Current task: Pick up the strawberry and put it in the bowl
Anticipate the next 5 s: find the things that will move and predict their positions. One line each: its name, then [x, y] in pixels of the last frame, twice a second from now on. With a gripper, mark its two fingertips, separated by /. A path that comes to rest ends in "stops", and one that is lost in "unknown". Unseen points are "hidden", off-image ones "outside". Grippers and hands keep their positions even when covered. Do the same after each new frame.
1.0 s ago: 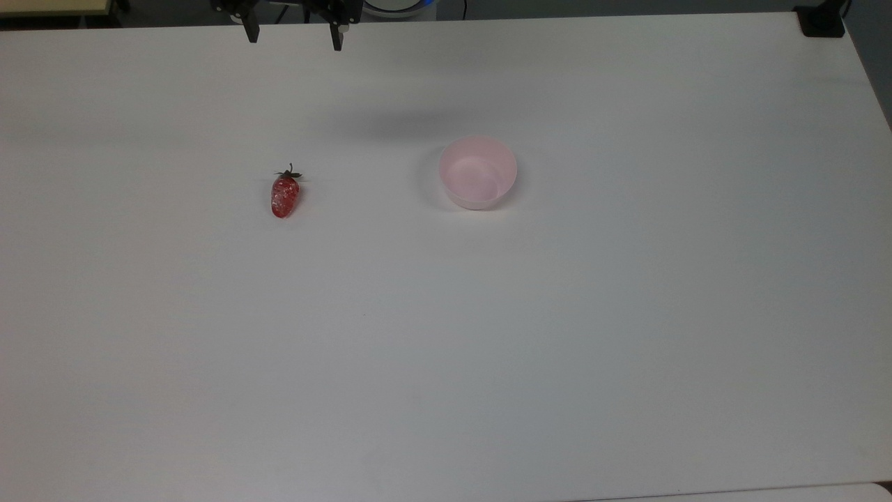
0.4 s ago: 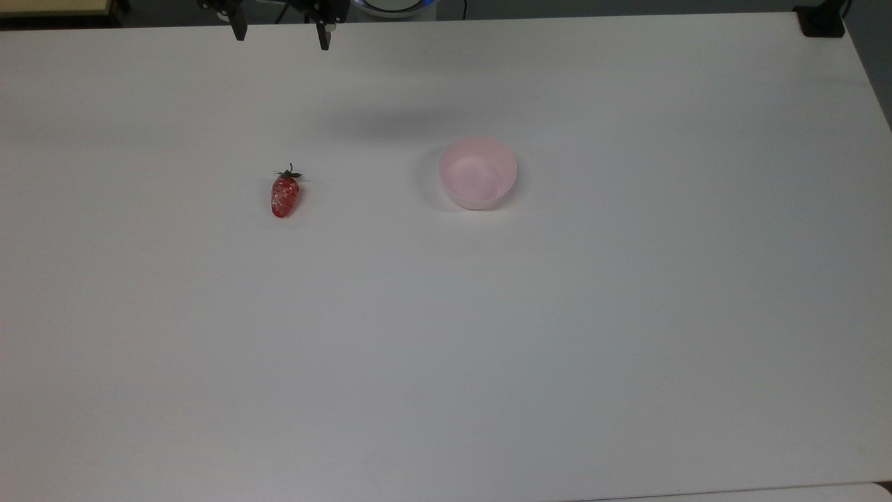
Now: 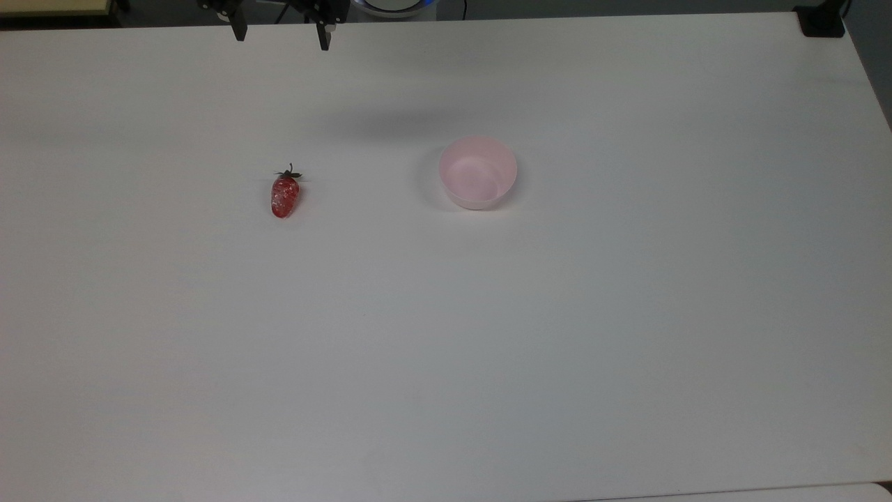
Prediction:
red strawberry: [286, 192] [286, 192] [286, 192] [286, 192] [286, 192] [286, 192] [285, 193] [282, 194] [309, 159] [438, 142] [471, 157]
gripper: [248, 39]/[322, 48] [243, 39]/[317, 48] [214, 68]/[282, 78] [221, 121]/[283, 133] [253, 170]/[308, 184] [265, 187]/[312, 201] [275, 203]/[308, 213] [278, 206]/[301, 213] [282, 170]/[308, 178] [444, 151]/[471, 153] [463, 167]/[503, 170]

